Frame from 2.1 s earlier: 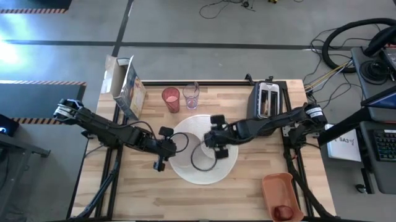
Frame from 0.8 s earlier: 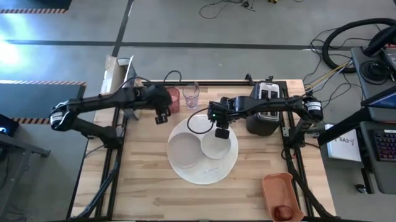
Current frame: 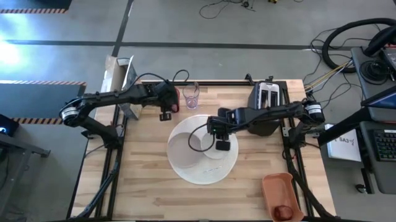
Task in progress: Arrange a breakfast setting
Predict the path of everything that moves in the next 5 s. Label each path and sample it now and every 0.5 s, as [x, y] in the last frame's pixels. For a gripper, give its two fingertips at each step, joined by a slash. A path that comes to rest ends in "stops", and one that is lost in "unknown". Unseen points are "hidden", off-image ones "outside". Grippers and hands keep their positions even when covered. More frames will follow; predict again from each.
pink translucent cup: [171, 99] [172, 100] [180, 106] [187, 113] [188, 115] stops
robot's left gripper: [171, 102]/[172, 105] [173, 106]/[173, 106] [178, 112]/[178, 112] [185, 120]/[185, 120] [186, 123]/[186, 123] [187, 124]/[187, 124] [189, 121]/[188, 124] [187, 121]/[186, 124] [180, 124]/[179, 127] [166, 136]/[166, 139] [163, 126]/[164, 129]
robot's right gripper: [217, 134]/[217, 130] [218, 139]/[218, 135] [224, 142]/[224, 139] [225, 151]/[225, 147] [227, 157]/[227, 153] [227, 159]/[227, 155] [224, 160]/[223, 156] [221, 161]/[220, 157] [218, 162]/[218, 158] stops

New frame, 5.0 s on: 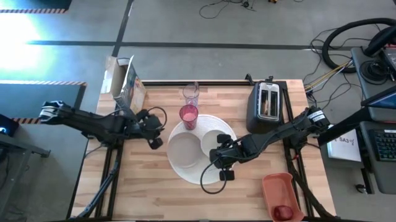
robot's left gripper: [163, 126]/[164, 129] [167, 127]/[169, 130] [154, 121]/[162, 127] [134, 115]/[145, 119] [126, 114]/[138, 117] [121, 111]/[132, 113] [119, 108]/[131, 109] [123, 106]/[134, 106] [125, 103]/[136, 103] [129, 100]/[133, 100] [132, 98]/[132, 98]

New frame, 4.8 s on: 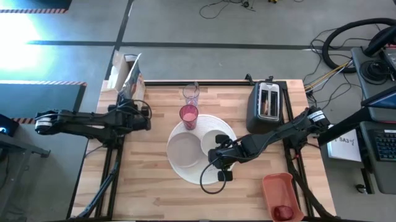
blue cereal box: [127, 84] [131, 81] [140, 86] [143, 91] [146, 93] [157, 106] [166, 126] [168, 134] [170, 139] [173, 142] [175, 143]
robot's left gripper: [132, 100]/[132, 100] [128, 90]/[128, 90] [132, 94]/[132, 94] [132, 98]/[132, 98] [133, 98]/[133, 98] [142, 110]/[142, 110] [148, 132]/[148, 132] [151, 138]/[151, 138] [152, 145]/[152, 145] [155, 148]/[155, 148] [157, 149]/[157, 149]
robot's right gripper: [213, 163]/[213, 159] [213, 163]/[213, 159] [213, 163]/[213, 159] [213, 163]/[213, 159] [213, 163]/[213, 159] [206, 164]/[206, 160] [213, 152]/[213, 147] [230, 126]/[231, 121] [237, 129]/[238, 126] [238, 135]/[239, 132] [239, 139]/[239, 135]

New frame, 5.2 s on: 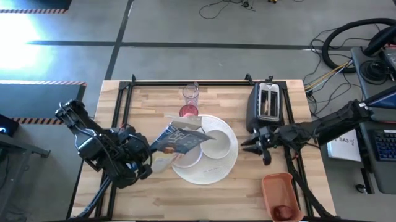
blue cereal box: [175, 143] [176, 144] [180, 147] [183, 149] [185, 152] [186, 153] [188, 149] [188, 149] [186, 151] [185, 156] [186, 159]
robot's left gripper: [157, 149]/[157, 149] [158, 150]/[158, 150] [160, 150]/[160, 150] [165, 149]/[165, 149] [171, 154]/[171, 154] [174, 153]/[174, 153] [174, 150]/[174, 150] [175, 150]/[175, 150] [173, 153]/[173, 153] stops
robot's right gripper: [241, 150]/[240, 146] [246, 162]/[244, 158] stops

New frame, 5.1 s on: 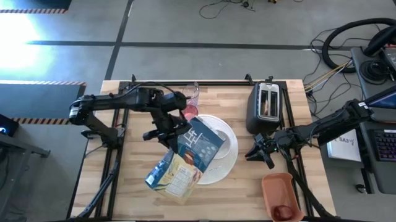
robot's left gripper: [176, 153]/[176, 153] [176, 152]/[176, 152] [176, 148]/[176, 148] [181, 145]/[181, 145] [184, 145]/[184, 145] [186, 146]/[186, 146] [187, 147]/[187, 147] [188, 149]/[188, 149] [188, 148]/[188, 148] [187, 147]/[187, 147] [185, 147]/[185, 147]

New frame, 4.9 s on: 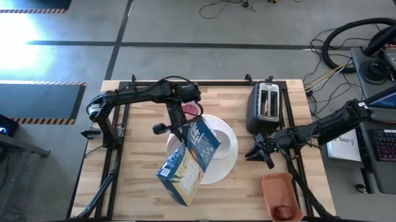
blue cereal box: [188, 160] [192, 159] [196, 159] [199, 159] [197, 159] [195, 159] [194, 160] [196, 160] stops
robot's left gripper: [185, 147]/[185, 147] [187, 146]/[187, 146] [194, 145]/[194, 145] [199, 144]/[199, 144] [193, 145]/[193, 145] [192, 146]/[192, 146] [191, 147]/[191, 147] [192, 148]/[192, 148] [193, 147]/[193, 147] [194, 145]/[194, 145] [195, 143]/[195, 143]

